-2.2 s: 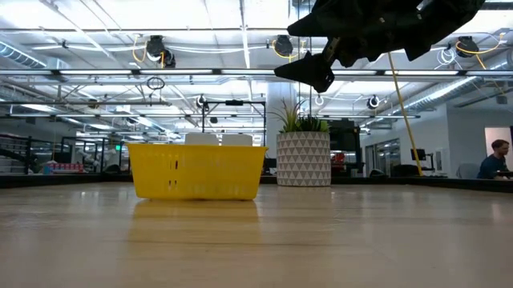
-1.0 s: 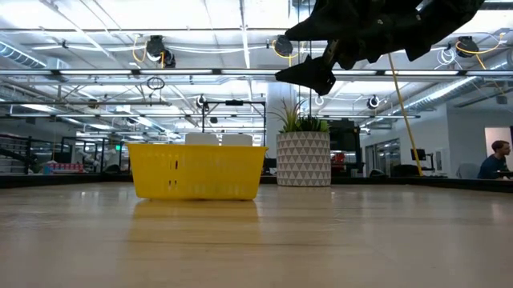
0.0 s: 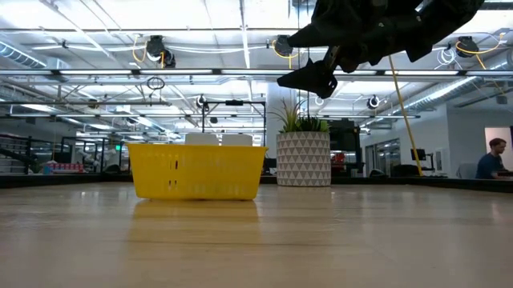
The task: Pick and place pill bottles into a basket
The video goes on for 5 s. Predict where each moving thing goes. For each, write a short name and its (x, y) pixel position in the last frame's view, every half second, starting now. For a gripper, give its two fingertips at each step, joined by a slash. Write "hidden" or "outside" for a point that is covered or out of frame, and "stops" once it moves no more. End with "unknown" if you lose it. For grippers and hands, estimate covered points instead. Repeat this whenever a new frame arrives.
white pill bottle: hidden hidden hidden hidden hidden hidden hidden (161, 114) (165, 125) (171, 125) (169, 140)
robot's left gripper: outside outside outside outside outside outside (85, 54)/(66, 43) (166, 92)/(159, 86) (178, 116)/(171, 112) (179, 115)/(171, 110) (176, 128)/(169, 124)
robot's right gripper: (287, 45)/(278, 83) (288, 47)/(279, 86) (288, 47)/(279, 86) (288, 47)/(279, 86) (288, 47)/(279, 86) (288, 46)/(279, 86) (292, 42)/(280, 82) (302, 36)/(282, 77) (304, 42)/(285, 82) stops

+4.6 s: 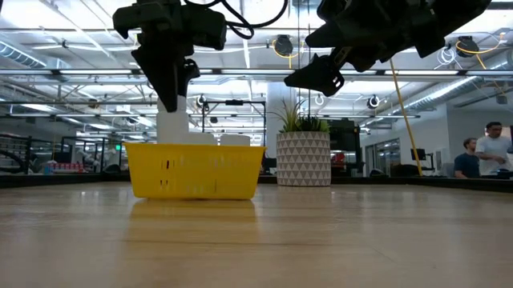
white pill bottle: (172, 125) (168, 143) (171, 156) (173, 157) (175, 159) (176, 162) stops
robot's left gripper: (179, 115)/(171, 110) (175, 132)/(168, 128) (176, 147)/(169, 144) (181, 146)/(173, 142) (183, 147)/(173, 141) (190, 91)/(181, 78) (126, 9)/outside outside outside outside outside
robot's right gripper: (305, 45)/(286, 84) (305, 45)/(286, 84) (305, 45)/(286, 84) (305, 45)/(286, 84) (305, 45)/(286, 84) (307, 41)/(286, 81) outside/(321, 25) outside outside outside outside

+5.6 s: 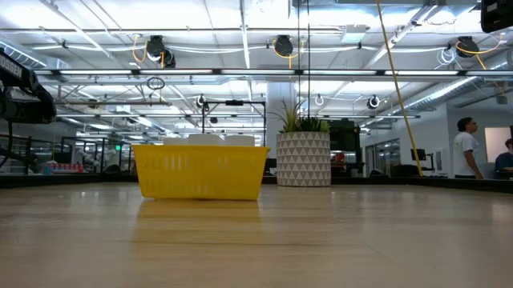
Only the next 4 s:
robot's left gripper: outside outside outside outside (86, 28)/(41, 4) (86, 41)/(36, 19) (134, 70)/(119, 52) (133, 65)/(118, 46) (128, 44)/(110, 23)

